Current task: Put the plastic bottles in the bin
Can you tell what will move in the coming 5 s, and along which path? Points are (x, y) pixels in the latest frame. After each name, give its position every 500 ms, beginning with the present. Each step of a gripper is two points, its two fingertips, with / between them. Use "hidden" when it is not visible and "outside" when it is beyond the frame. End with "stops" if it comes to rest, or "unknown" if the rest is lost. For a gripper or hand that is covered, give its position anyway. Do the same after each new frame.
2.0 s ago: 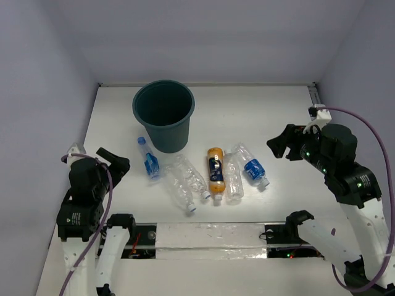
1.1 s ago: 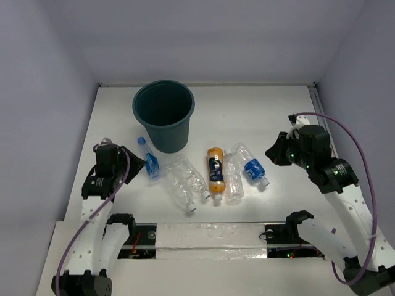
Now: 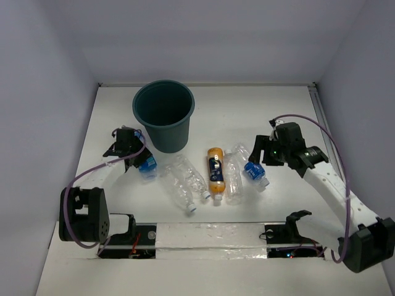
blue-capped bottle with light blue label: (145, 158) (146, 158) (145, 161) (145, 160) (145, 158) (142, 153) (136, 132) (132, 92) (152, 82) (174, 110) (174, 119)
white-capped bottle with dark blue label: (250, 165) (251, 164) (251, 164) (248, 164) (246, 165) (243, 127) (193, 77) (173, 96) (157, 121) hidden (160, 119)
left gripper: (152, 154)/(137, 166) (150, 156)/(137, 167) (149, 156)/(133, 168) (144, 150)/(127, 164) (144, 154)/(131, 165) (139, 153)/(130, 162) (134, 133)/(126, 144) (132, 96)/(125, 106) (149, 74)/(139, 84) (159, 78)/(144, 86) (169, 136)/(151, 130)
right gripper: (250, 160)/(264, 163) (243, 160)/(259, 160) (241, 157)/(256, 157) (240, 155)/(256, 156) (240, 155)/(254, 156) (237, 116)/(249, 122) (188, 63)/(201, 71) (180, 69)/(194, 78) (201, 93)/(213, 101) (220, 150)/(234, 153) (225, 168)/(238, 168)

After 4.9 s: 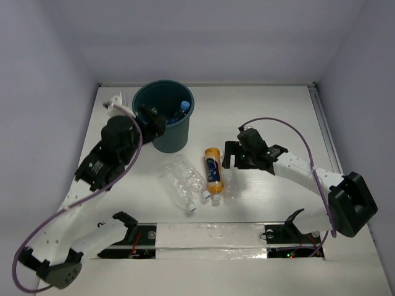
blue-capped bottle with light blue label: (176, 117) (167, 124) (162, 124) (161, 124) (161, 124) (160, 123) (160, 123) (160, 123) (160, 123) stops
clear bottle with white cap: (230, 176) (236, 173) (237, 134) (202, 83) (172, 96) (165, 106) stops
clear bottle with white cap: (178, 187) (178, 187) (179, 187) (179, 190) (176, 192) (172, 193) (167, 140) (150, 92) (155, 106) (156, 115) (156, 117)
orange bottle with navy label: (214, 173) (215, 173) (215, 173) (216, 173) (216, 173) (216, 173) (215, 173) (217, 173) (218, 173) (216, 158) (206, 88)
left gripper: (165, 122)/(146, 110) (180, 176)/(165, 186) (183, 176)/(167, 187) (182, 179)/(168, 187) (179, 179)/(166, 187) (173, 176)/(161, 183) (165, 126)/(154, 137) (151, 77)/(140, 86) (144, 68)/(131, 82) (143, 94)/(133, 108) (171, 158)/(158, 167)
right gripper: (225, 167)/(238, 168) (228, 170)/(241, 170) (228, 130)/(241, 135) (195, 75)/(208, 83) (169, 77)/(185, 85) (193, 89)/(204, 99) (216, 157)/(231, 160) (211, 163)/(226, 164) (211, 162)/(225, 162) (211, 145)/(224, 146) (204, 71)/(217, 80)

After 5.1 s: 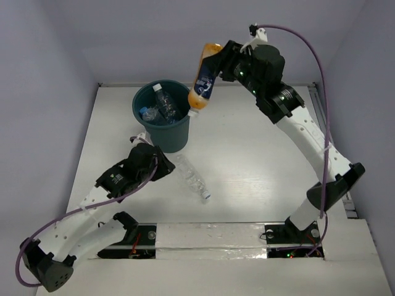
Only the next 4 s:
clear bottle with white cap: (191, 176) (191, 176) (191, 176) (189, 176) (195, 164) (166, 117) (139, 88) (142, 85) (147, 91)
orange bottle with navy label: (205, 78) (189, 83) (181, 97) (181, 101) stops
left gripper: (175, 166)/(162, 175) (190, 164)/(174, 174) (197, 164)/(180, 174) (193, 165)/(179, 175) (200, 153)/(186, 162) (169, 107)/(156, 117) (140, 76)/(127, 87) (144, 73)/(132, 84) (151, 82)/(140, 91)
right gripper: (203, 60)/(217, 72) (185, 67)/(197, 76) (173, 79)/(188, 86) (203, 97)/(214, 112) (236, 131)/(247, 149) (246, 149)/(259, 168) (245, 161)/(262, 180) (240, 165)/(259, 183) (236, 162)/(253, 178)

